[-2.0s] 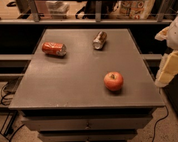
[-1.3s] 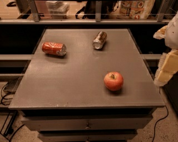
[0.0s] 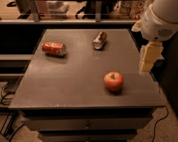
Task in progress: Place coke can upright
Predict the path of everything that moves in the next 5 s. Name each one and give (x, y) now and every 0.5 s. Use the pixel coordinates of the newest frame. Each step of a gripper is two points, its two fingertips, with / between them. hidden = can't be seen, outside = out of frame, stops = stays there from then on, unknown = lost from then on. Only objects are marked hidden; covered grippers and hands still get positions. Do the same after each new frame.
robot gripper: (143, 74)/(132, 30) (134, 69)/(121, 27) (123, 64)/(106, 23) (112, 60)/(94, 21) (104, 58)/(85, 21) (96, 57)/(77, 21) (84, 57)/(66, 23) (73, 58)/(60, 27) (67, 59)/(57, 31) (63, 59)/(55, 33) (59, 59)/(54, 35)

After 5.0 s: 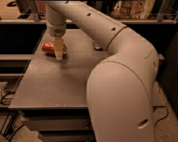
red coke can: (54, 49) (54, 49) (54, 49) (54, 49) (55, 48) (55, 47) (56, 44) (59, 40) (60, 39) (62, 38) (63, 38)
robot gripper: (59, 59)/(54, 35) (56, 59)/(53, 36) (51, 59)/(51, 37) (50, 58)/(50, 38) (49, 56)/(50, 40) (49, 54)/(49, 40) (50, 49)/(49, 36) (53, 46)/(50, 31) (54, 45)/(51, 29) (55, 44)/(52, 28) (56, 42)/(54, 27)

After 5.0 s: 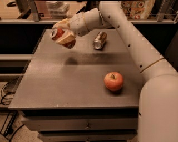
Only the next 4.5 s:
red coke can: (63, 38) (65, 39) (68, 43) (68, 43) (69, 42) (72, 43) (75, 45) (78, 47) (79, 50) (81, 52)
robot gripper: (56, 42)/(54, 27) (59, 44)/(56, 28) (61, 47)/(58, 32) (61, 47)/(59, 31) (62, 45)/(61, 30) (64, 45)/(64, 29) (68, 46)/(70, 31) (70, 48)/(73, 33) (72, 50)/(76, 35) (74, 52)/(77, 38)

